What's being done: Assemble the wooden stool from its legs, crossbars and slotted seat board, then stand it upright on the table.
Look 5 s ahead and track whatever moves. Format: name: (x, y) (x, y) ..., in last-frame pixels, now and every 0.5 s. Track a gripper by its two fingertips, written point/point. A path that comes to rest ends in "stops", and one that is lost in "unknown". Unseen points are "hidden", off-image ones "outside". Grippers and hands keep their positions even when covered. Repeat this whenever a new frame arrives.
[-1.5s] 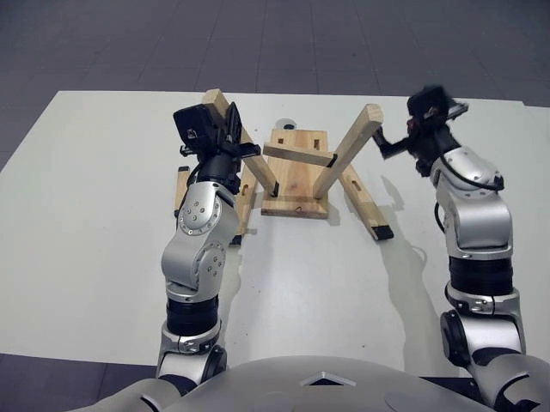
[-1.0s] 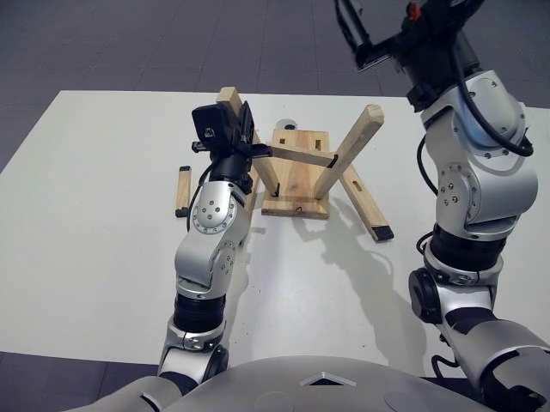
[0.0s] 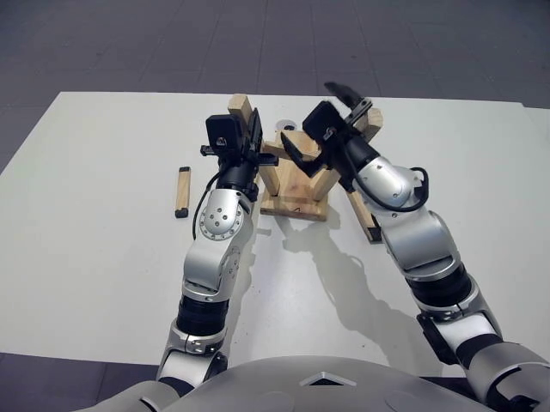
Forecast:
slotted wooden seat board: (298, 175) (297, 173) (295, 172) (302, 170) (313, 169) (317, 168) (316, 167) (313, 167) (317, 170) (322, 173) (323, 173)
wooden stool leg: (254, 144) (252, 143) (250, 143) (258, 140) (273, 136) (278, 134) (276, 134) (274, 134) (282, 141) (293, 151) (294, 151)
wooden stool leg: (347, 154) (343, 152) (339, 150) (346, 151) (360, 153) (364, 153) (363, 152) (361, 151) (374, 151) (387, 153) (386, 153)
short wooden crossbar: (300, 155) (297, 154) (295, 153) (302, 153) (315, 155) (319, 155) (317, 154) (315, 154) (325, 158) (336, 163) (337, 163)
left gripper: (236, 110)/(256, 107) (234, 110)/(254, 107) (231, 109)/(251, 107) (242, 118)/(262, 117) (261, 132)/(282, 134) (264, 144)/(291, 158) (257, 154)/(294, 186) (216, 119)/(265, 133) (211, 108)/(267, 122) (183, 76)/(250, 74) (230, 53)/(300, 56)
right gripper: (281, 132)/(325, 83) (276, 139)/(313, 88) (272, 145)/(300, 93) outside outside outside outside (437, 0)/(533, 0) (447, 0)/(541, 0) (448, 1)/(538, 1) (444, 4)/(527, 4)

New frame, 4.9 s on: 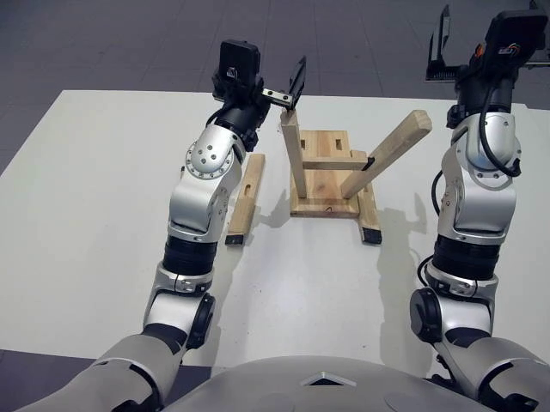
wooden stool leg: (294, 152) (292, 148) (291, 145) (290, 143) (290, 144) (291, 144) (297, 142) (301, 142) (299, 142) stops
left gripper: (235, 51)/(305, 56) (208, 58)/(278, 57) (180, 64)/(250, 57) (176, 91)/(242, 81) (202, 112)/(263, 110) (199, 118)/(255, 119) (211, 113)/(264, 121) (113, 130)/(171, 109) (92, 105)/(154, 77) (96, 102)/(157, 75) (100, 106)/(160, 81)
right gripper: (448, 4)/(533, 3) (431, 3)/(506, 8) (414, 1)/(478, 13) (461, 71)/(517, 87) (437, 134)/(504, 138) (444, 147)/(512, 159) (399, 143)/(472, 135) (407, 133)/(472, 114) (399, 100)/(436, 94) (386, 111)/(427, 103) (387, 116)/(420, 111)

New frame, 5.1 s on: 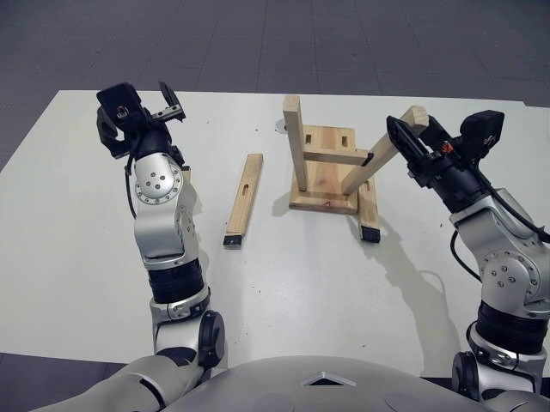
slotted wooden seat board: (325, 169) (313, 180) (300, 191) (294, 191) (294, 187) (295, 188) (295, 188) (294, 189) (291, 194) (294, 196) (298, 198)
wooden stool leg: (296, 142) (316, 167) (337, 193) (342, 192) (339, 184) (340, 191) (340, 191) (344, 188) (359, 176) (365, 160) (371, 145)
wooden stool leg: (386, 148) (378, 141) (370, 133) (363, 124) (361, 118) (364, 121) (364, 121) (360, 119) (340, 111) (328, 108) (317, 106)
short wooden crossbar: (338, 156) (343, 161) (348, 166) (348, 158) (346, 151) (347, 154) (347, 154) (346, 153) (341, 146) (341, 140) (340, 134)
black-tipped wooden leg: (244, 199) (236, 202) (228, 206) (225, 207) (225, 207) (225, 207) (225, 207) (224, 207) stops
black-tipped wooden leg: (368, 196) (371, 195) (375, 194) (378, 193) (379, 193) (379, 193) (379, 193) (376, 193) (366, 192) stops
left gripper: (101, 106)/(161, 82) (116, 102)/(176, 81) (131, 97)/(191, 81) (142, 96)/(201, 81) (142, 98)/(199, 82) (127, 104)/(184, 84) (111, 112)/(167, 89) (105, 117)/(159, 91) stops
right gripper: (388, 116)/(418, 112) (381, 111)/(405, 99) (373, 107)/(392, 87) (363, 101)/(382, 71) (356, 97)/(376, 60) outside (392, 87)/(332, 61) (289, 206)/(270, 180) (312, 195)/(308, 163) (316, 171)/(324, 138) (320, 146)/(341, 114)

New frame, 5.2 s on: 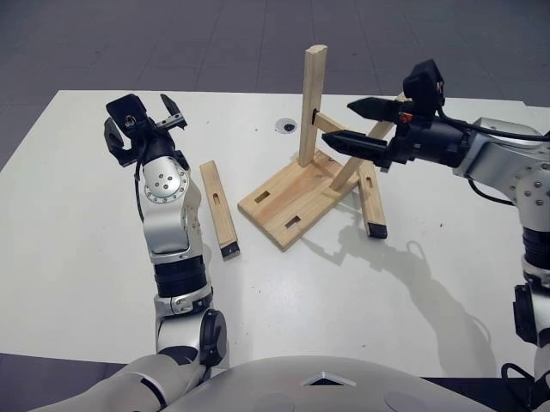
slotted wooden seat board: (299, 198) (300, 198) (300, 198) (300, 195) (299, 194) (300, 191) (310, 193) (318, 191) (315, 187) stops
wooden stool leg: (374, 138) (375, 138) (375, 138) (375, 135) (374, 135) (375, 132) (376, 121) (372, 109) stops
wooden stool leg: (312, 105) (312, 105) (312, 104) (313, 101) (313, 101) (315, 99) (305, 102) (295, 104) (292, 100) stops
short wooden crossbar: (340, 131) (340, 131) (340, 131) (340, 128) (340, 127) (341, 124) (338, 122) (332, 117) stops
black-tipped wooden leg: (370, 192) (370, 192) (370, 192) (370, 192) (370, 192) (370, 193) (370, 193) (369, 184) (367, 177) stops
left gripper: (108, 118)/(162, 94) (109, 115)/(164, 91) (111, 113)/(166, 90) (116, 123)/(169, 100) (115, 123)/(169, 101) (116, 123)/(169, 101) (117, 124)/(170, 102) (118, 124)/(171, 102) (84, 106)/(150, 94) (115, 155)/(174, 152) (145, 179)/(195, 182)
right gripper: (321, 136)/(347, 105) (301, 199)/(321, 169) (284, 248)/(301, 219) (282, 244)/(300, 215) (274, 241)/(290, 218) (273, 239)/(285, 216) (320, 254)/(313, 217) (351, 238)/(334, 196) (354, 185)/(371, 140) (384, 150)/(438, 137) (390, 139)/(448, 139)

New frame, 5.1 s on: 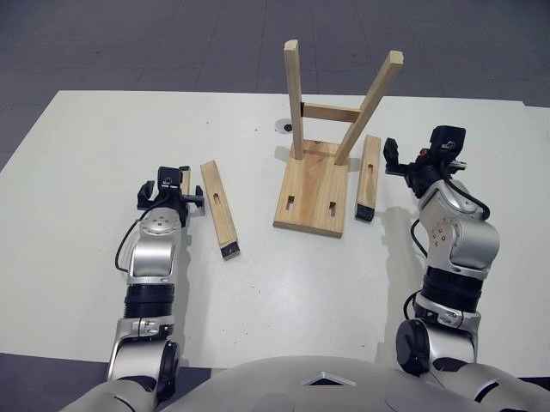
short wooden crossbar: (183, 191) (182, 191) (183, 191) (232, 128) (281, 65) (321, 14) (325, 14) (327, 14) (332, 14) (331, 15) hidden
left gripper: (150, 181)/(198, 185) (168, 186)/(192, 187) (174, 186)/(189, 188) (222, 121)/(238, 131) (270, 55)/(286, 74) (309, 2)/(327, 27) (313, 1)/(340, 19) (316, 0)/(346, 15) (321, 0)/(351, 16) (309, 0)/(344, 21) (120, 0)/(215, 0)
right gripper: (389, 138)/(447, 138) (400, 116)/(458, 123) (412, 101)/(470, 111) outside outside outside outside (340, 0)/(374, 0) (342, 0)/(363, 0) (344, 0)/(363, 0) outside

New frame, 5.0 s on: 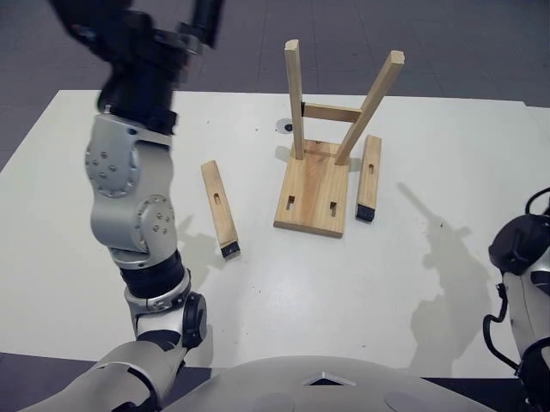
short wooden crossbar: hidden (429, 123) (397, 149) (396, 157) (397, 158) (398, 155) (395, 155) (392, 155) stops
left gripper: (120, 0)/(215, 0) (41, 76)/(96, 43) (93, 76)/(146, 50) (107, 65)/(162, 41) (112, 63)/(168, 40) (115, 60)/(172, 39) (116, 56)/(174, 36) (117, 51)/(175, 33) (119, 51)/(177, 33) (119, 51)/(177, 33) (115, 52)/(173, 33)
right gripper: outside (449, 94)/(468, 89) (418, 130)/(431, 130) (416, 139)/(429, 138) (417, 139)/(429, 139) (408, 137)/(419, 133) (402, 136)/(414, 131) (397, 136)/(410, 131) (387, 156)/(403, 153) (376, 174)/(397, 176) (374, 162)/(411, 162)

